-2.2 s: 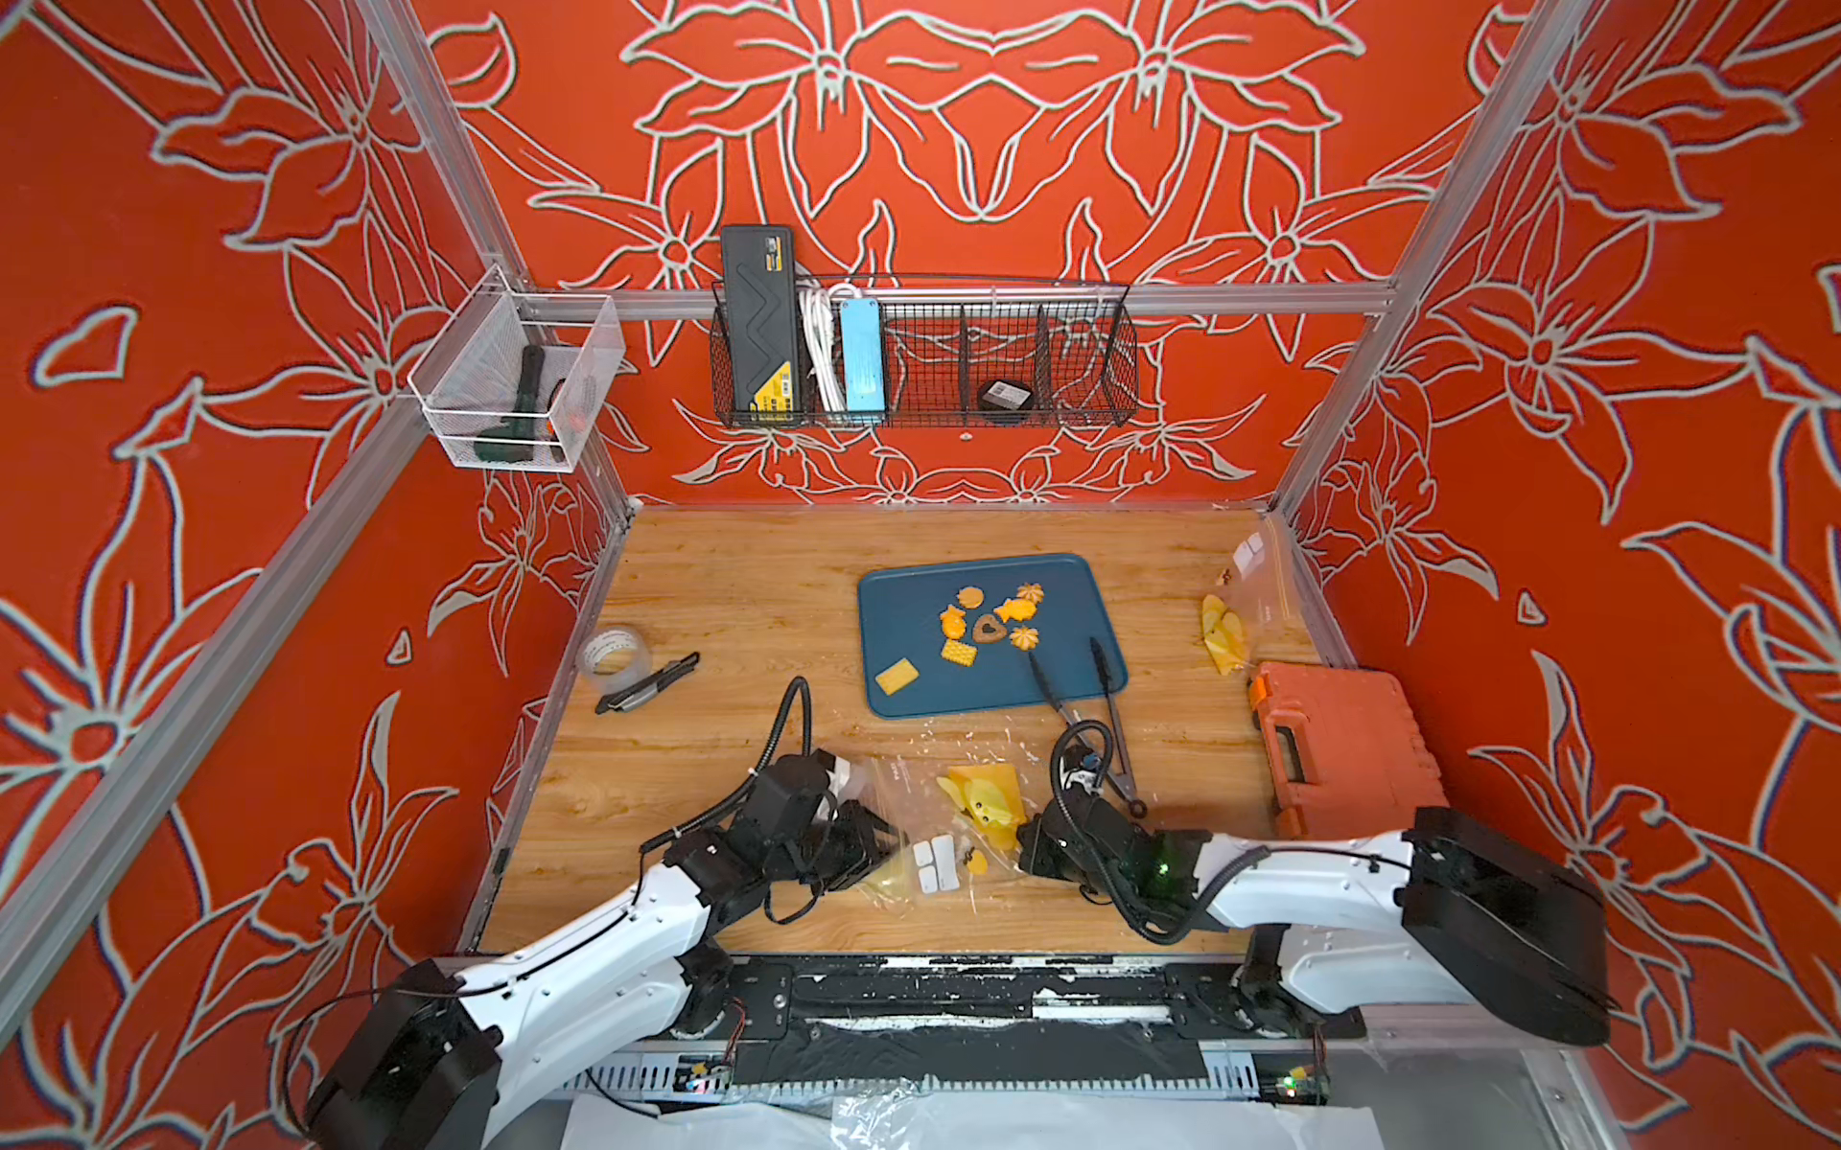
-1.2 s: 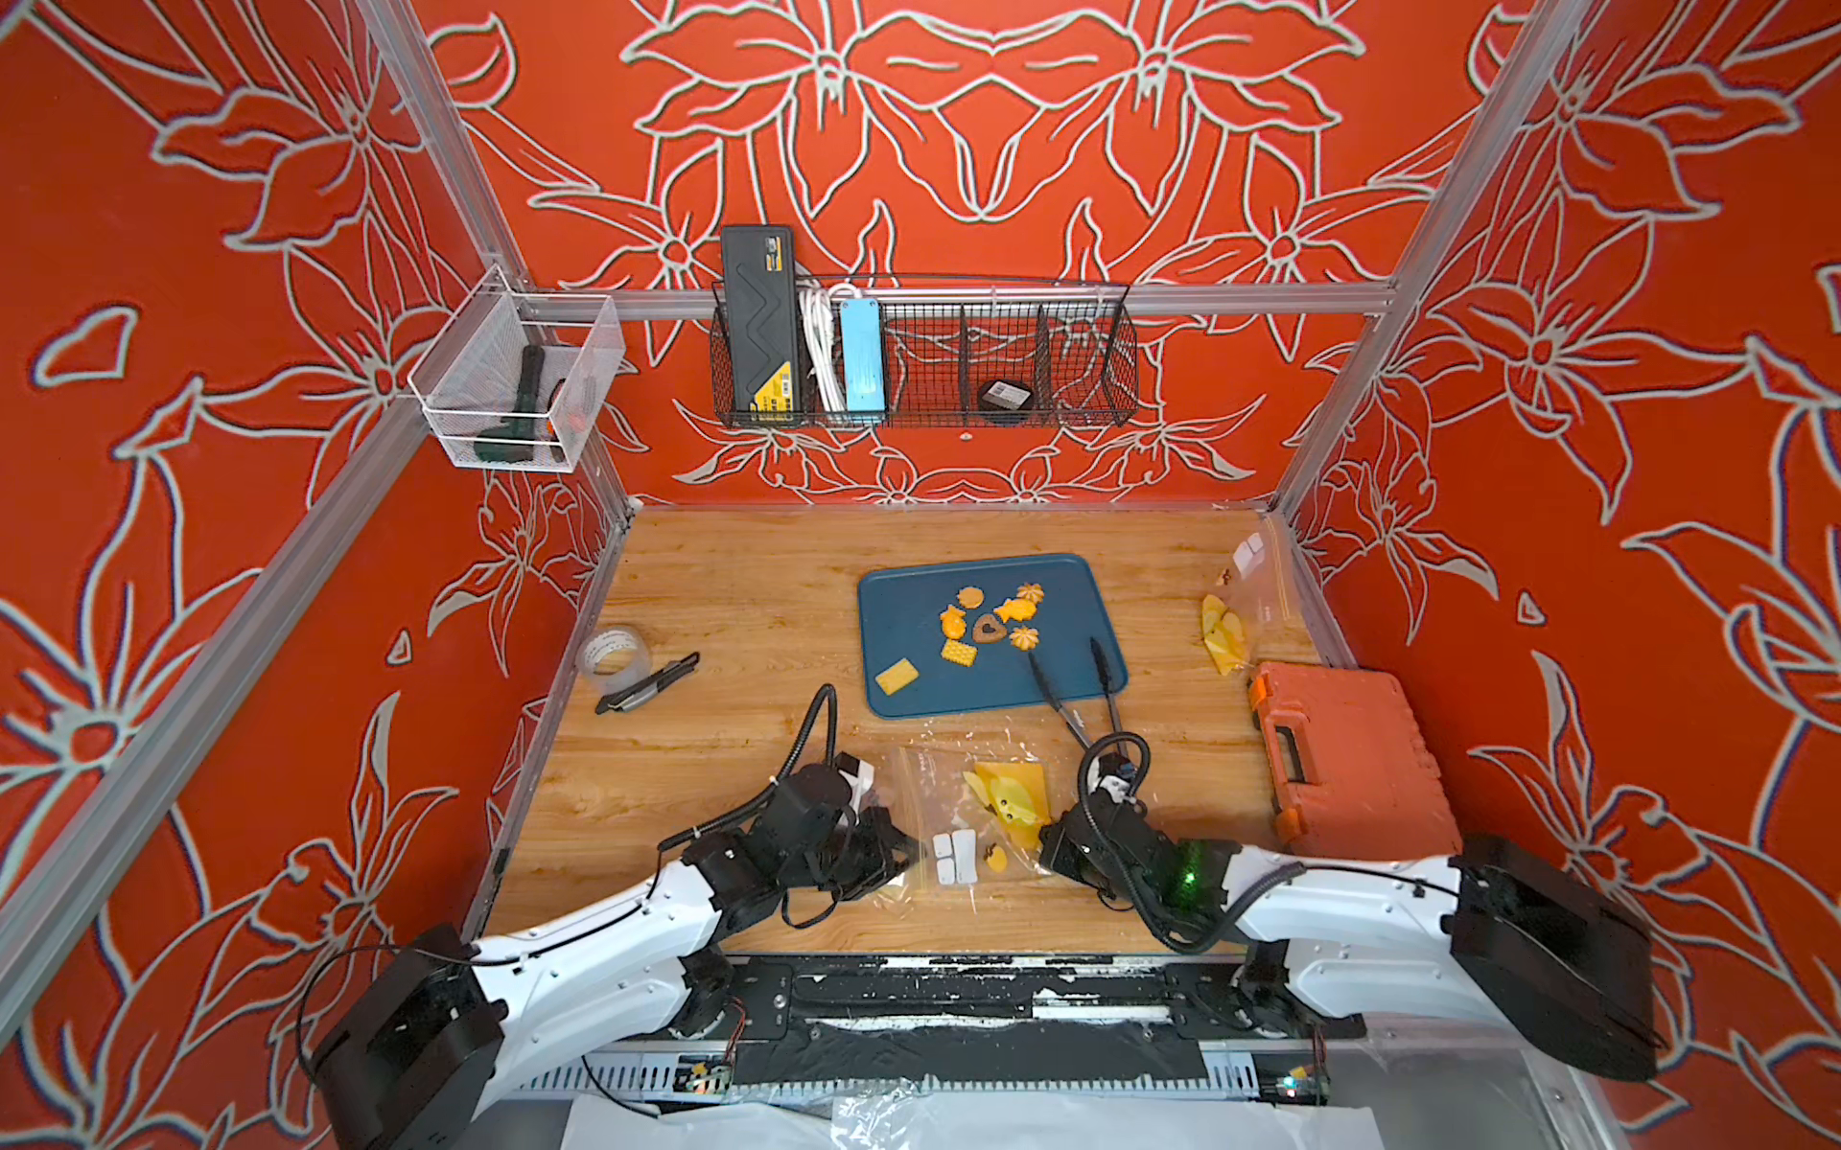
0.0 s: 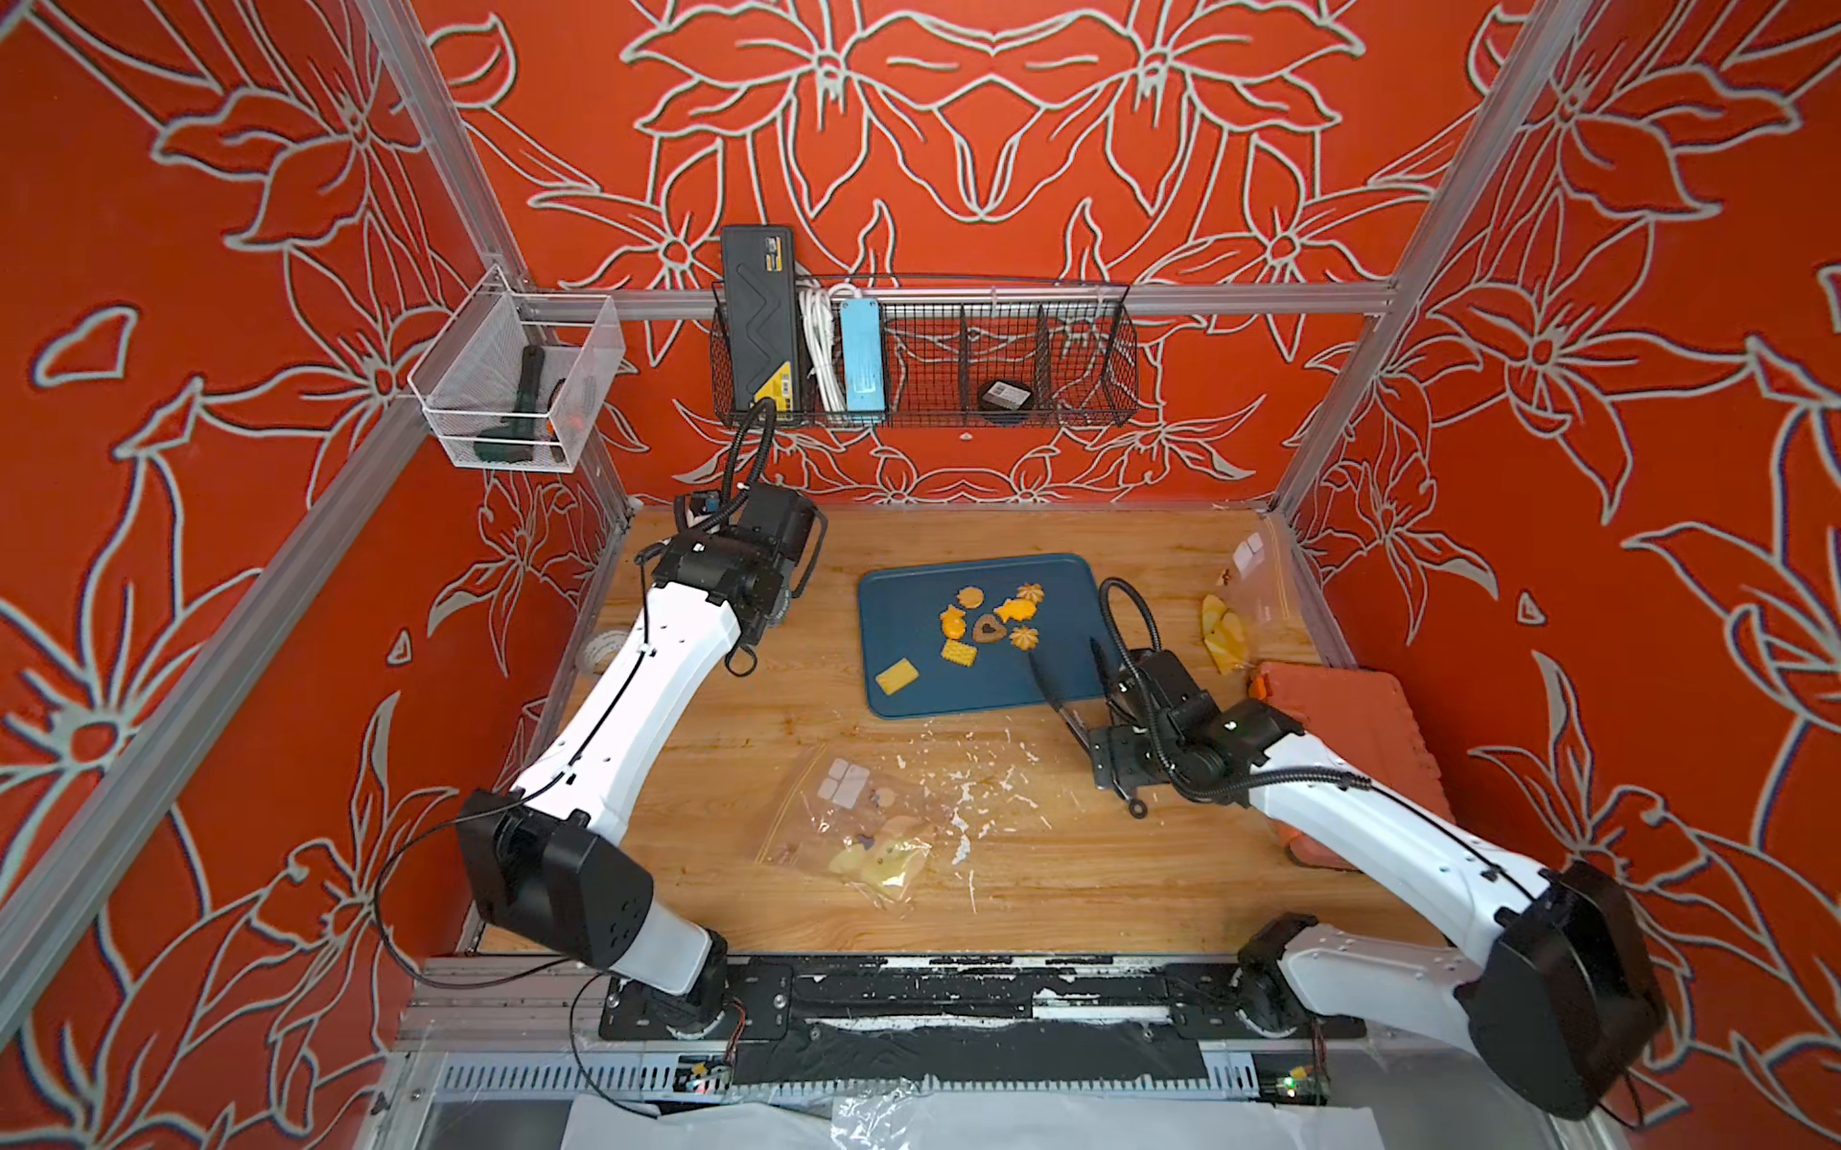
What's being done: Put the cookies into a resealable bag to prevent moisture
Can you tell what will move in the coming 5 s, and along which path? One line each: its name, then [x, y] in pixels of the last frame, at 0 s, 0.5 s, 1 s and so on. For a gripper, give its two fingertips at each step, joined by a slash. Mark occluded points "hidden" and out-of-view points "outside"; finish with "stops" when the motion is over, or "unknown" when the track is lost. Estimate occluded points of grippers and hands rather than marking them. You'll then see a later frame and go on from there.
clear resealable bag: [802, 555] [837, 595] [846, 632] [857, 621] [857, 621] [857, 619] [859, 606] [862, 598] [865, 603] [870, 610] [891, 621]
black tongs: [1093, 724] [1093, 724] [1093, 724] [1093, 719] [1095, 716] [1102, 714] [1091, 696] [1071, 683] [1069, 682] [1079, 679] [1086, 674]
left gripper: [814, 538]/[805, 558] [854, 609]/[846, 624] [866, 638]/[857, 653] [869, 630]/[866, 647] [869, 630]/[866, 647] [867, 628]/[864, 645] [869, 616]/[866, 633] [873, 608]/[870, 625] [874, 609]/[872, 627] [879, 614]/[876, 631] [897, 628]/[892, 645]
right gripper: [1096, 770]/[1133, 756] [1085, 768]/[1128, 753] [1087, 762]/[1128, 750] [1085, 753]/[1122, 742] [1080, 747]/[1117, 736] [1091, 743]/[1124, 729] [1085, 722]/[1114, 703] [1070, 706]/[1096, 686] [1067, 703]/[1093, 685] [1078, 699]/[1102, 682] [1088, 699]/[1111, 679]

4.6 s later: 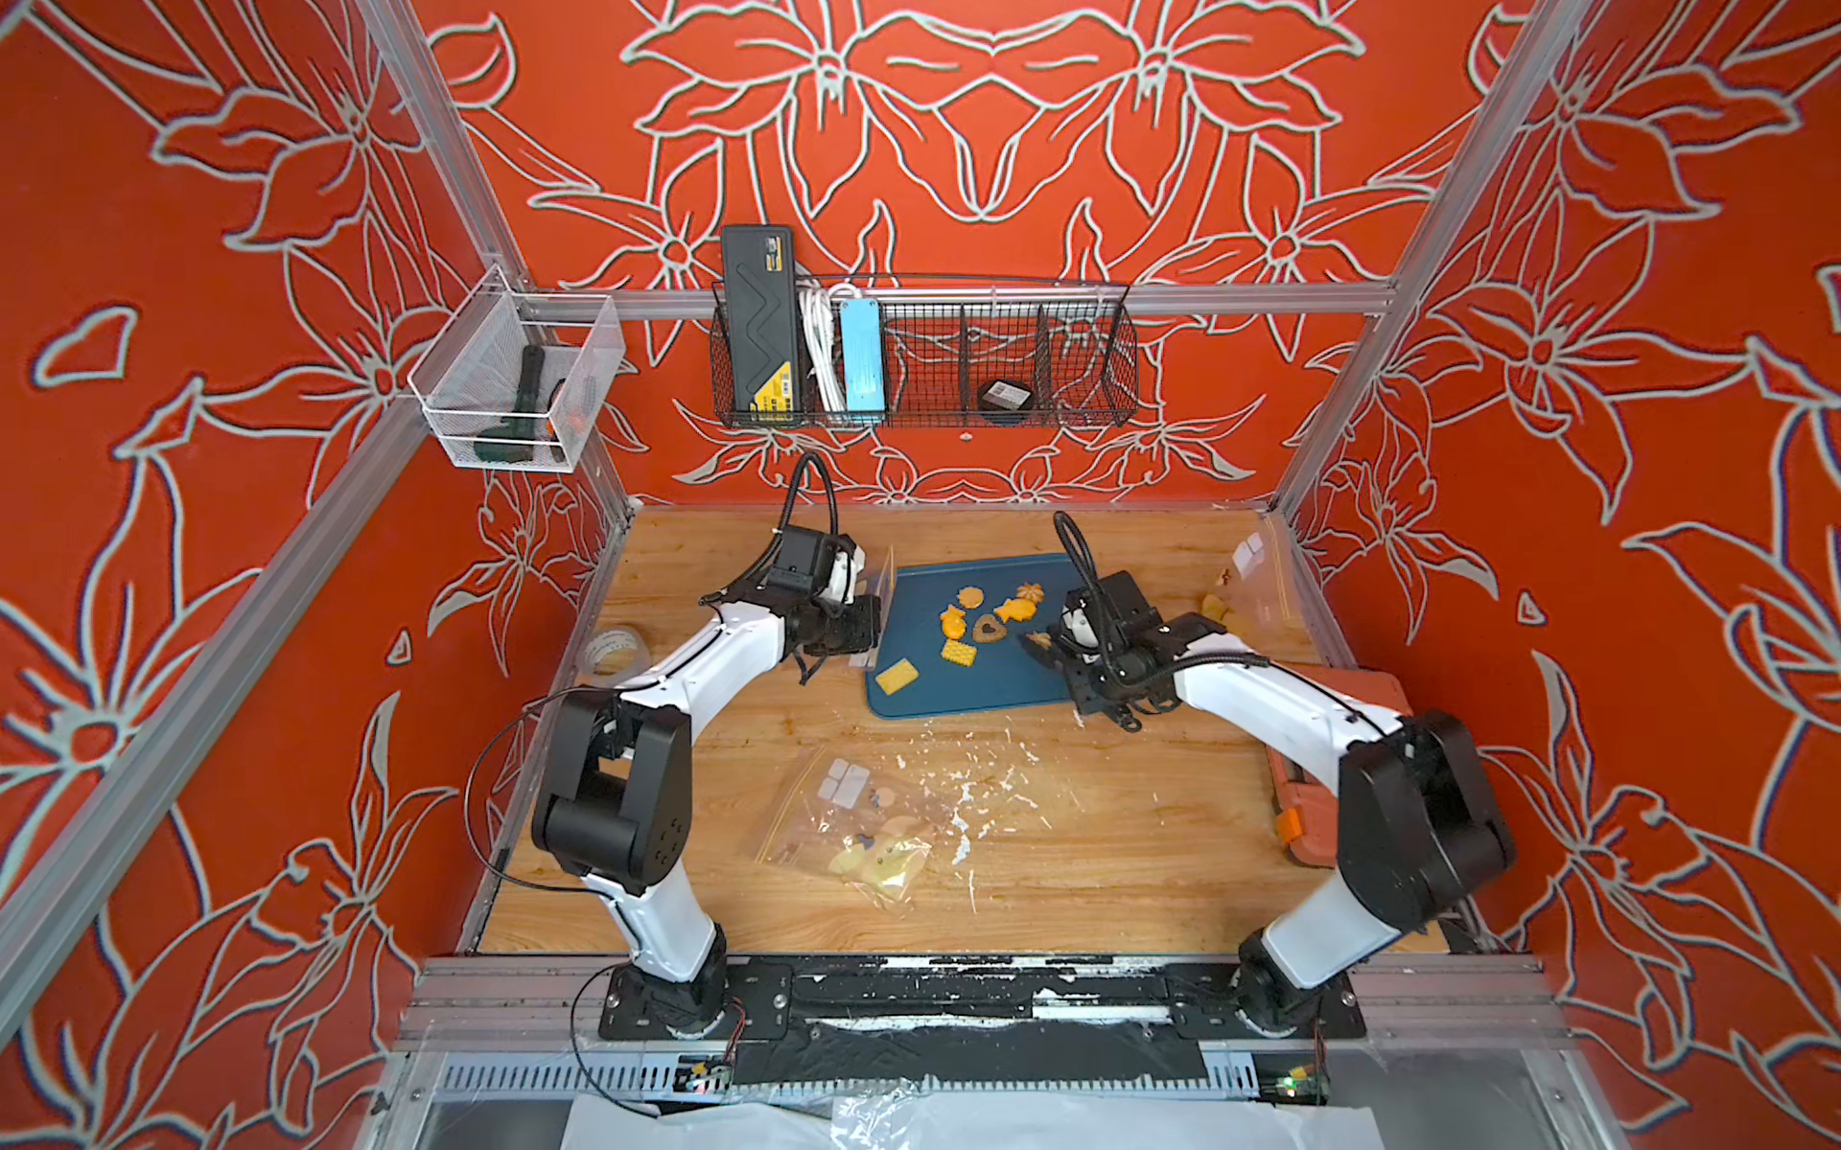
black tongs: [1082, 678] [1087, 673] [1015, 644] [1011, 653] [1020, 670] [1015, 683] [1014, 691] [1010, 687] [1003, 665] [997, 643] [995, 652]
round orange cookie: [1039, 638] [1036, 624] [954, 607] [931, 620] [923, 635] stops
square yellow cracker: [958, 653] [958, 653] [958, 653] [958, 653] [958, 653] [958, 652] [962, 651] [959, 641] [948, 617] [937, 594] [932, 608]
right gripper: [1082, 699]/[1105, 681] [1090, 699]/[1113, 678] [1023, 670]/[1044, 647] [1015, 678]/[1037, 657] [1020, 695]/[1043, 674] [1015, 702]/[1037, 682] [1010, 705]/[1031, 685] [1006, 700]/[1026, 680] [1002, 683]/[1024, 662] stops

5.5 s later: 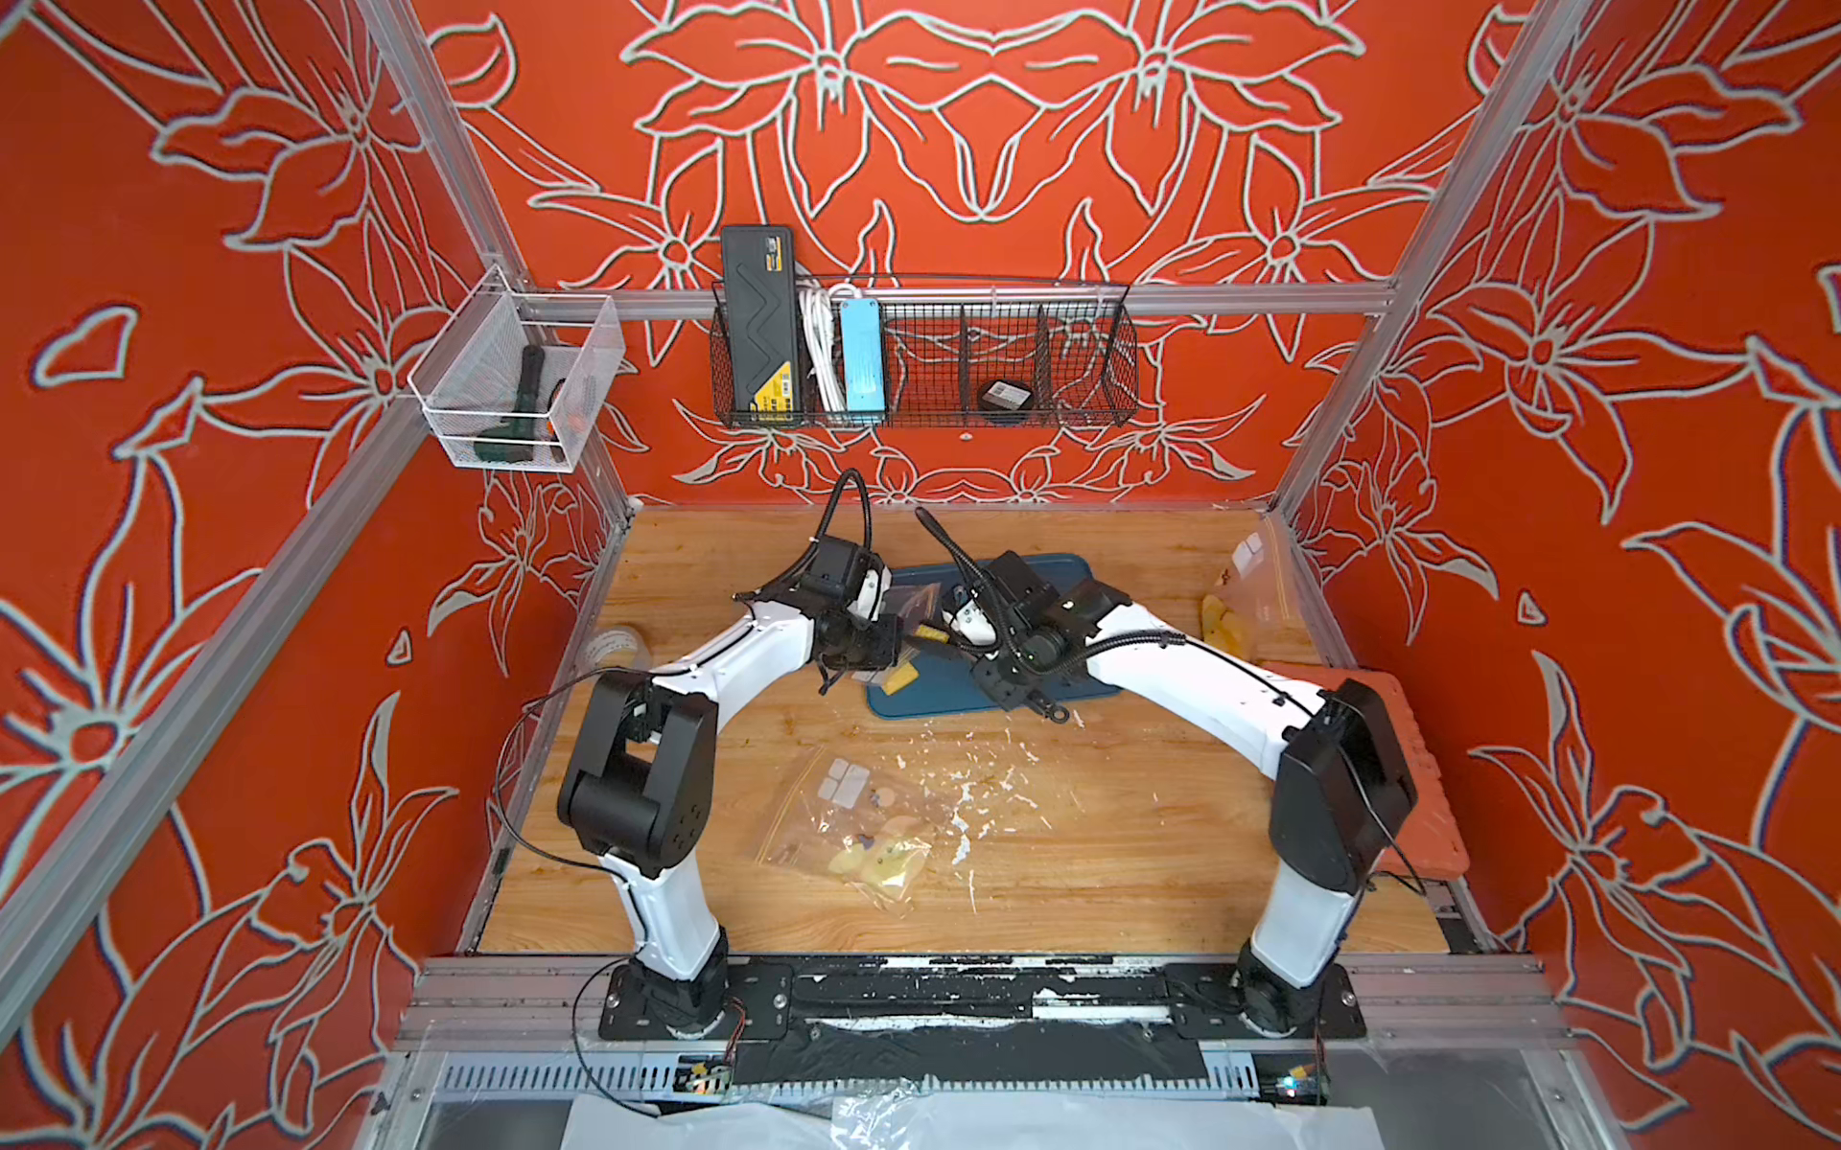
black tongs: [995, 670] [985, 667] [975, 664] [969, 661] [958, 641] [967, 650] [1018, 684] [997, 679] [978, 676] [981, 676] [1013, 672]
square yellow cracker: [929, 632] [922, 632] [915, 632] [906, 635] [900, 641] [897, 644] [886, 641] stops
left gripper: [900, 632]/[895, 650] [899, 630]/[893, 647] [897, 627]/[892, 644] [892, 624]/[889, 641] [895, 624]/[889, 641] [892, 624]/[889, 641] [880, 618]/[877, 635] stops
right gripper: [992, 687]/[1013, 667] [981, 683]/[1001, 663] [969, 678]/[990, 658] [964, 678]/[987, 655] [952, 664]/[978, 638] [967, 676]/[990, 650] [1027, 716]/[1050, 690] [1001, 706]/[1024, 682] [978, 698]/[1001, 675] [981, 693]/[1001, 673] [1024, 703]/[1044, 683]

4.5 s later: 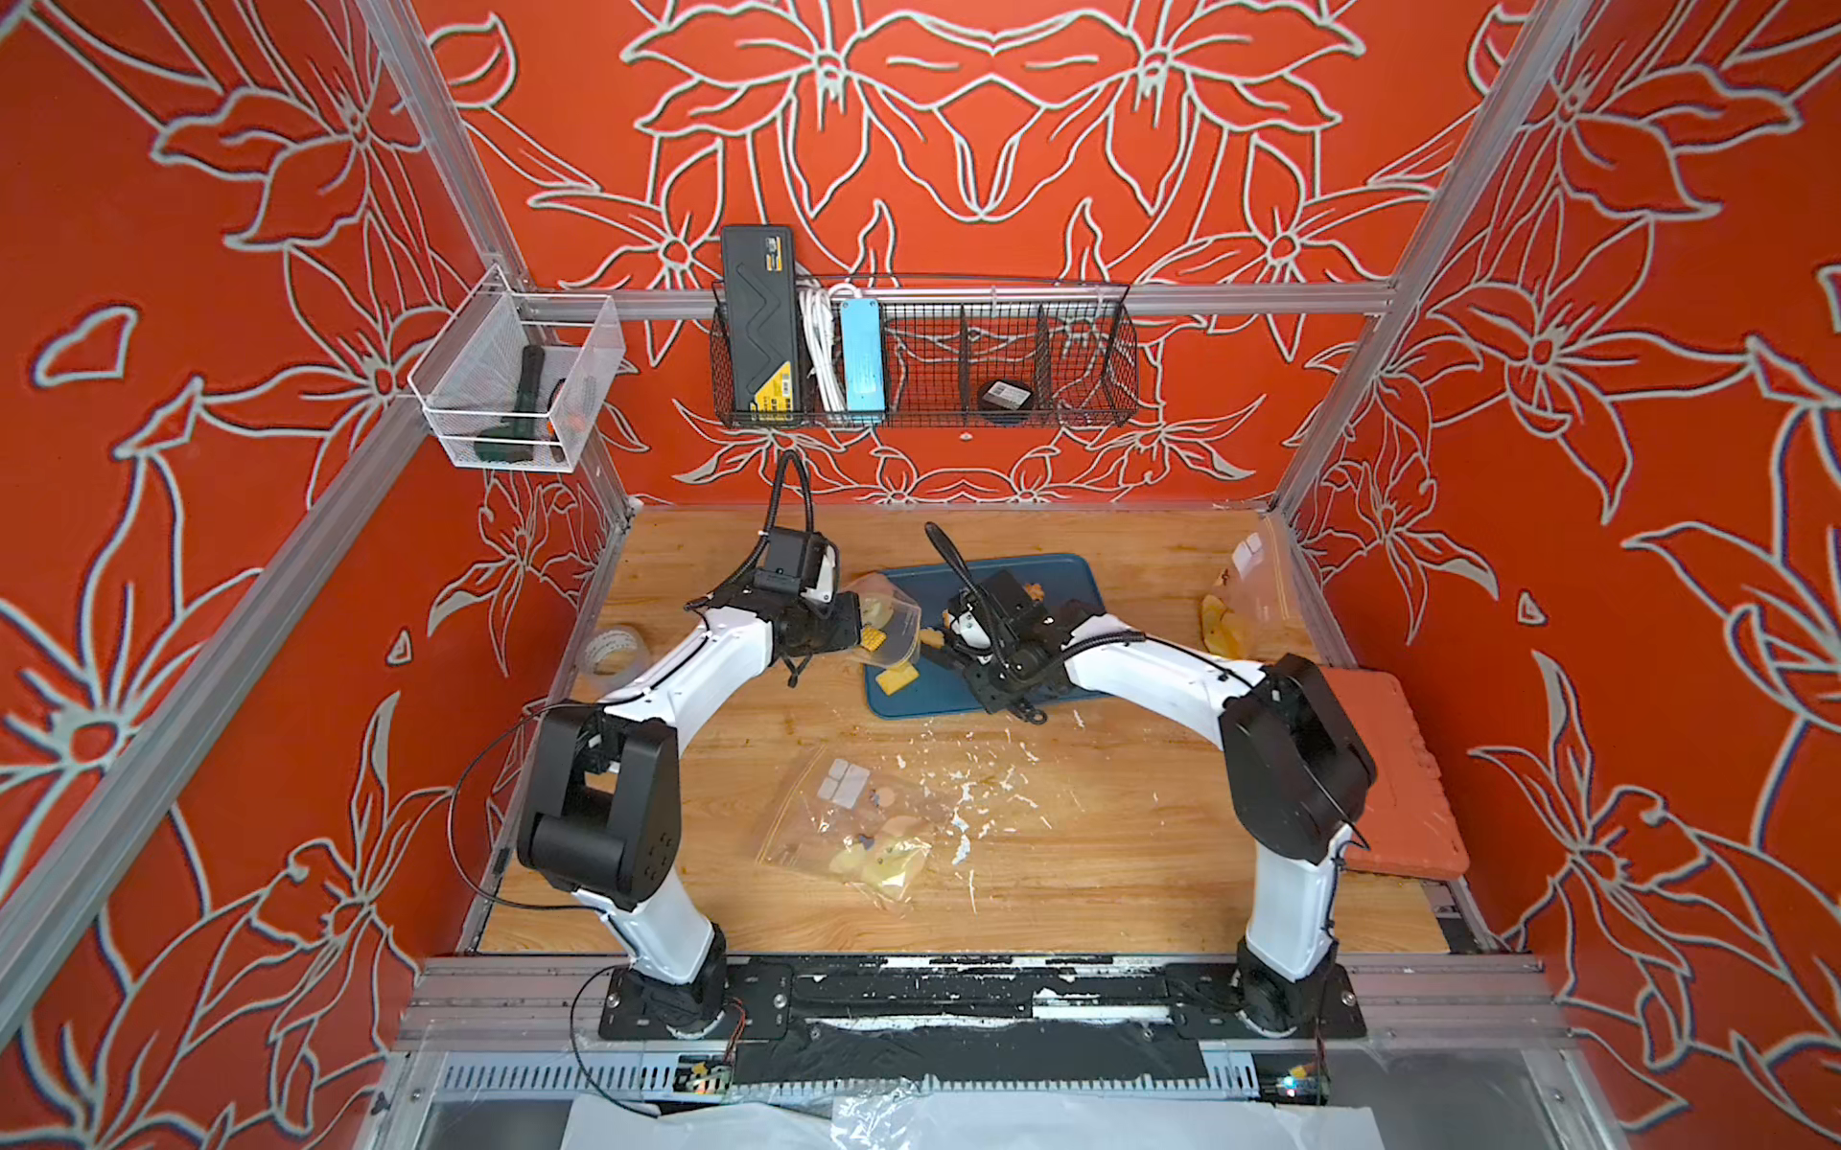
black tongs: [981, 676] [1013, 672] [972, 661] [963, 653] [972, 653] [1033, 677] [1007, 671] [995, 661] [1008, 666] [1028, 677] [1029, 683]
round orange cookie: [929, 635] [949, 624] [909, 621] [899, 632] [891, 643] [888, 650] [884, 652] [883, 653] [877, 660] [878, 664] [887, 652]
right gripper: [981, 693]/[1001, 673] [1024, 703]/[1044, 683] [981, 684]/[1001, 664] [970, 678]/[991, 656] [977, 680]/[1001, 657] [1036, 708]/[1061, 683] [1008, 697]/[1031, 674] [992, 682]/[1015, 666] [1007, 688]/[1030, 670] [1031, 701]/[1052, 681] [1041, 711]/[1062, 691]

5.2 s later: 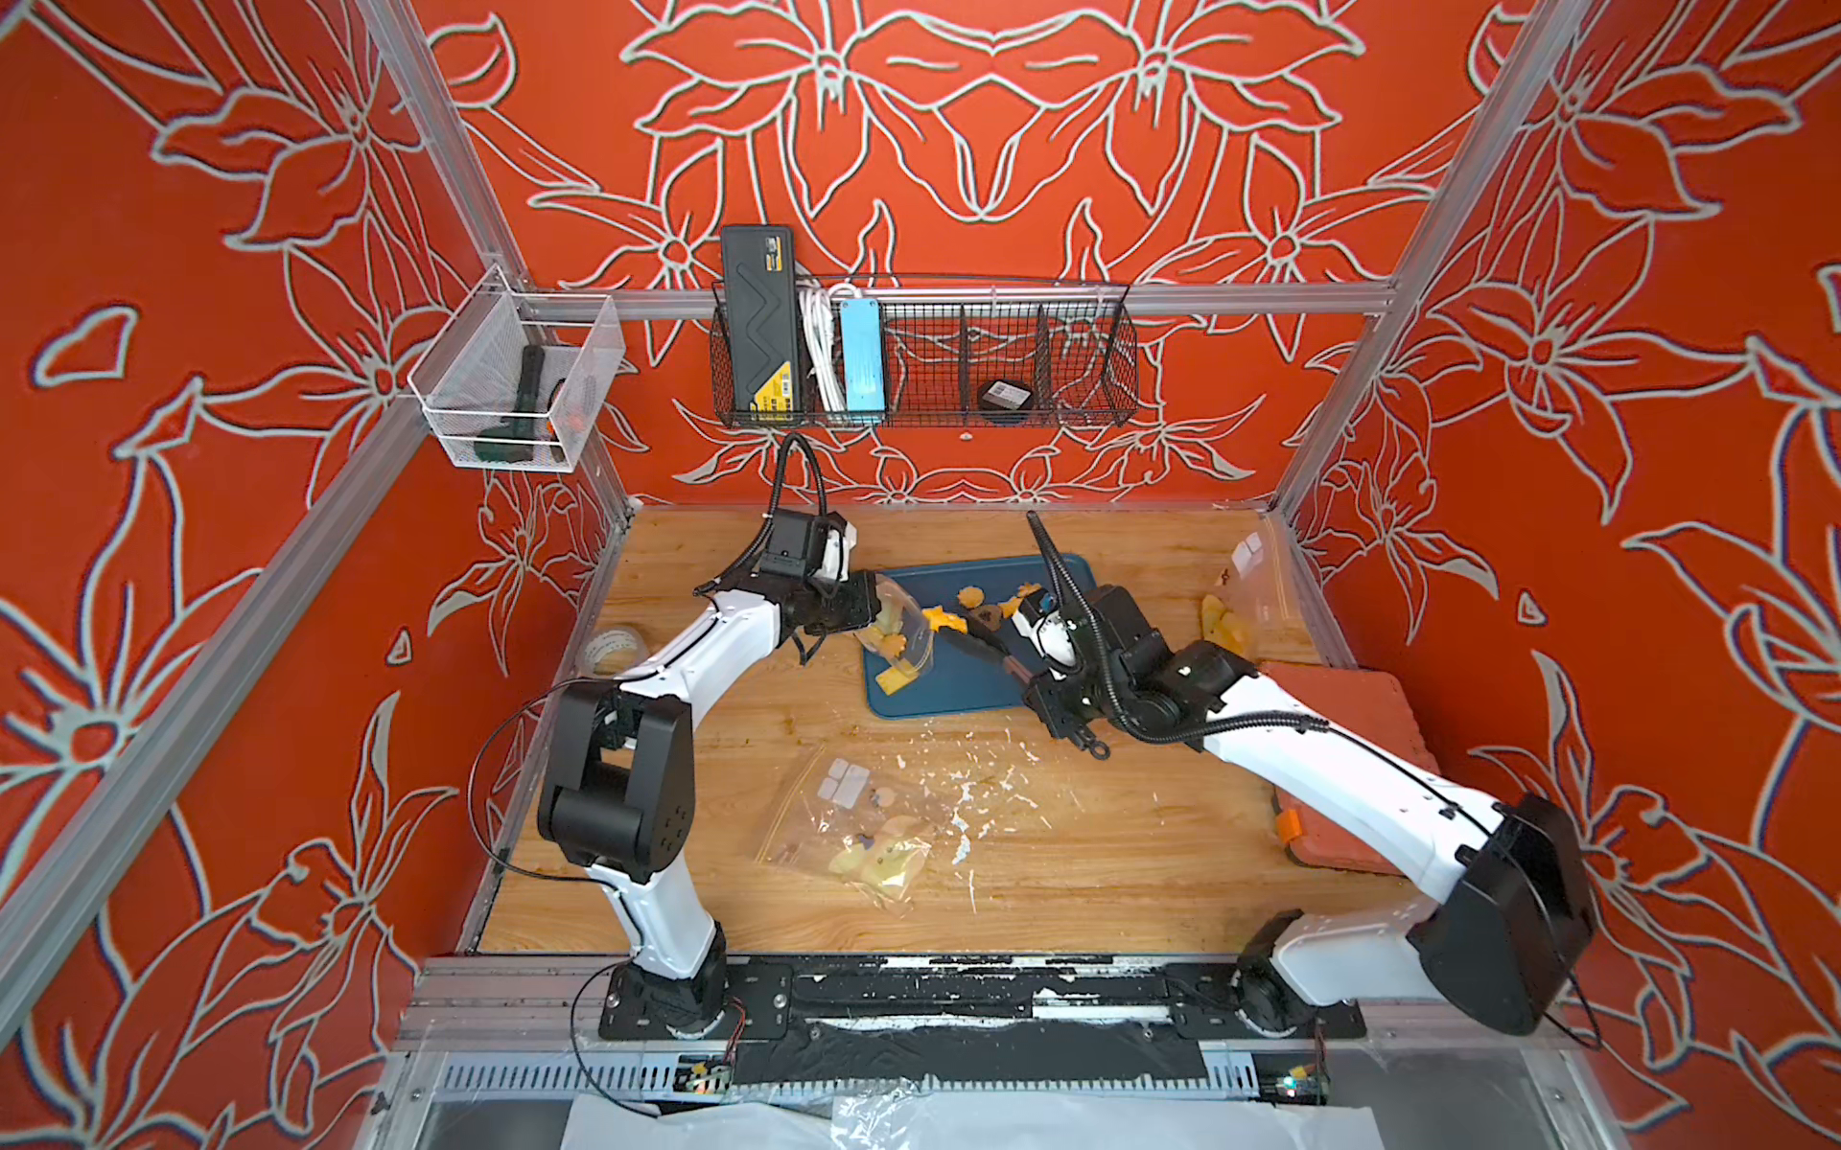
clear resealable bag: [895, 624] [899, 622] [900, 618] [900, 618] [900, 618] [903, 621] [874, 627] [858, 625] stops
black tongs: [1024, 684] [988, 677] [980, 672] [989, 676] [981, 670] [969, 664] [1036, 684] [997, 703] [972, 710] stops
fish-shaped orange cookie: [944, 618] [913, 623] [913, 625] [921, 634] [915, 630] [895, 638] [883, 644] [869, 642] stops
left gripper: [877, 598]/[874, 612] [881, 598]/[879, 612] [883, 598]/[880, 612] [884, 598]/[881, 612] [886, 598]/[883, 612] [886, 598]/[883, 612] [851, 595]/[849, 609] [837, 591]/[834, 605] stops
right gripper: [1041, 713]/[1062, 693] [1003, 702]/[1023, 682] [992, 696]/[1012, 676] [999, 701]/[1019, 681] [987, 693]/[1007, 673] [978, 693]/[1001, 670] [1047, 724]/[1076, 701] [1002, 731]/[1027, 708] [972, 732]/[995, 709] stops

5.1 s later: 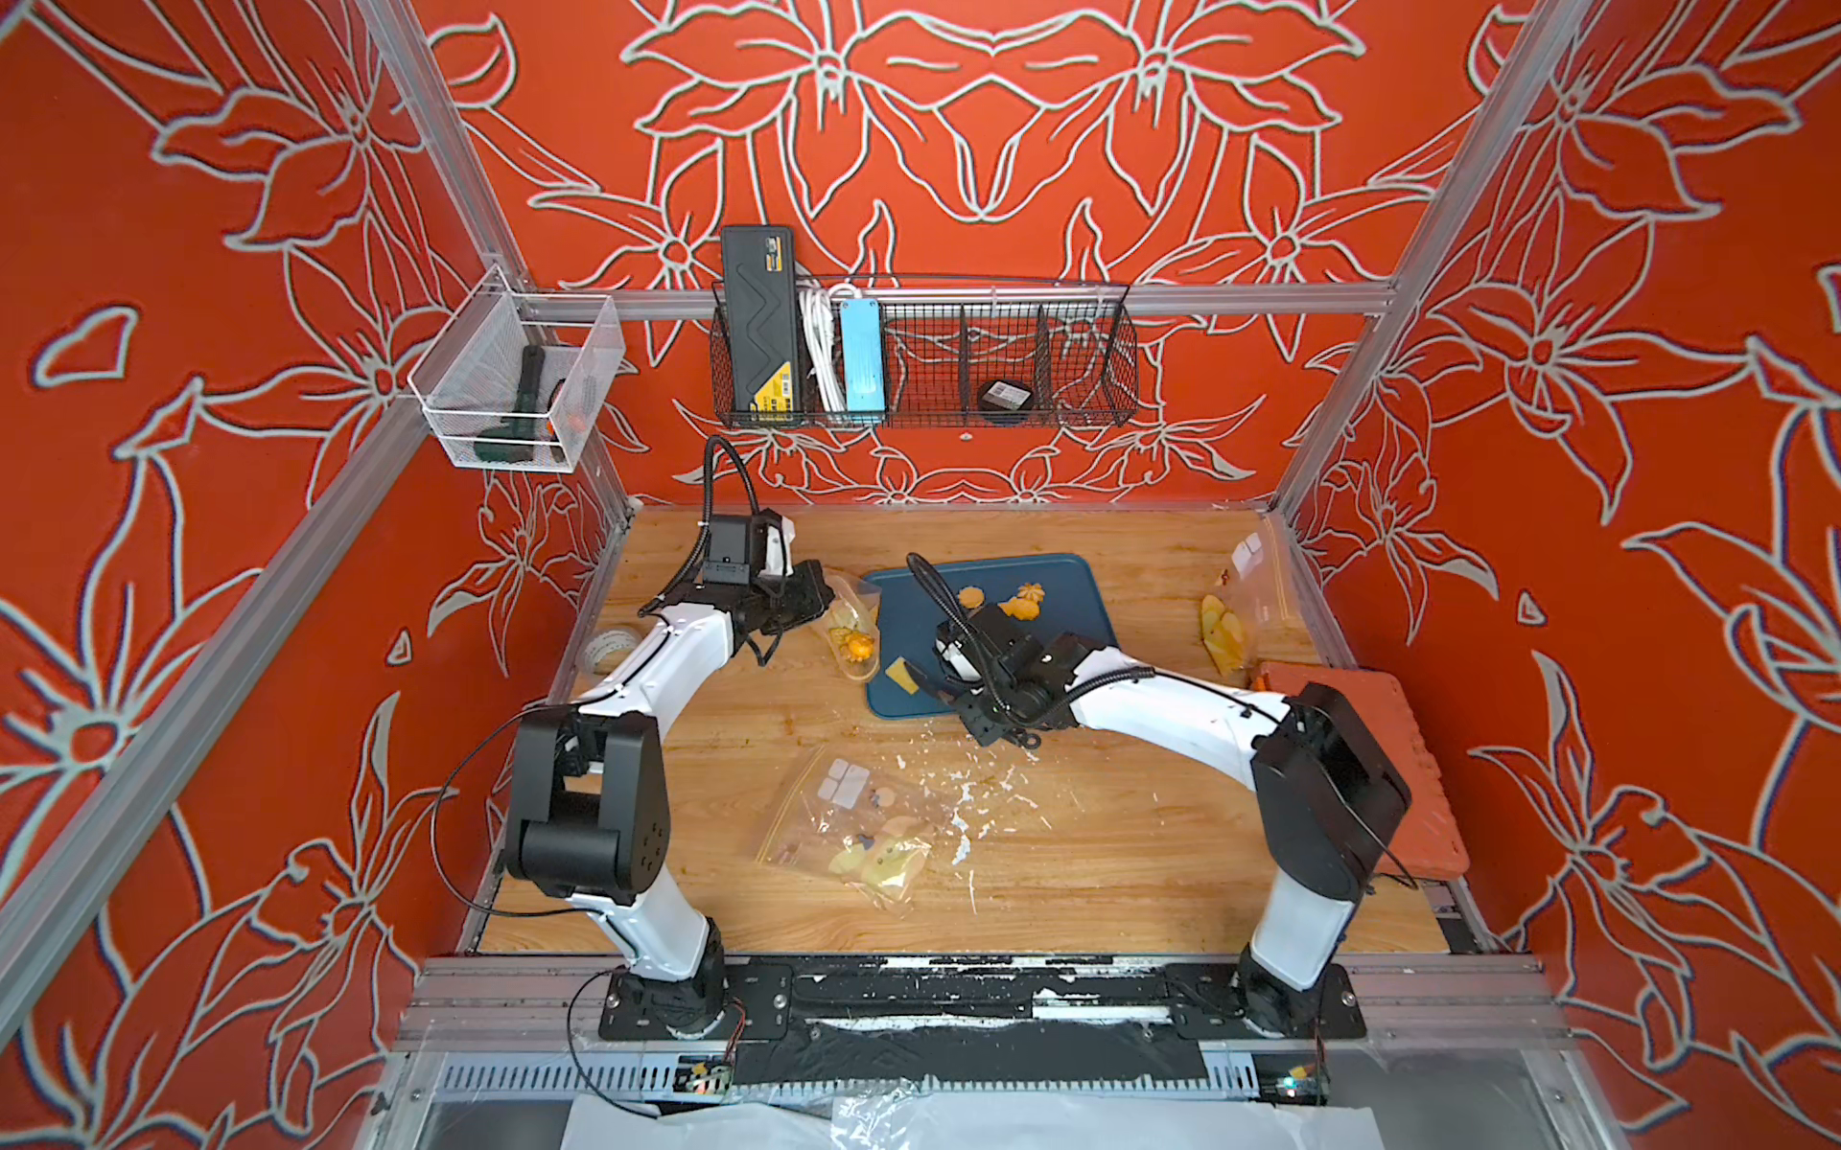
black tongs: [967, 704] [967, 704] [978, 699] [986, 694] [986, 687] [955, 670] [944, 662] [975, 679] [1091, 729] stops
rectangular yellow cracker: [900, 676] [906, 676] [923, 661] [919, 648] [910, 637] [889, 629] stops
left gripper: [831, 589]/[828, 604] [834, 589]/[831, 604] [834, 589]/[831, 604] [853, 588]/[851, 602] [871, 587]/[868, 601] stops
right gripper: [969, 724]/[990, 704] [967, 724]/[987, 704] [978, 719]/[998, 699] [994, 719]/[1014, 699] [999, 715]/[1019, 695] [965, 696]/[985, 676] [948, 687]/[969, 666] [982, 711]/[1006, 687] [1088, 759]/[1120, 742] stops

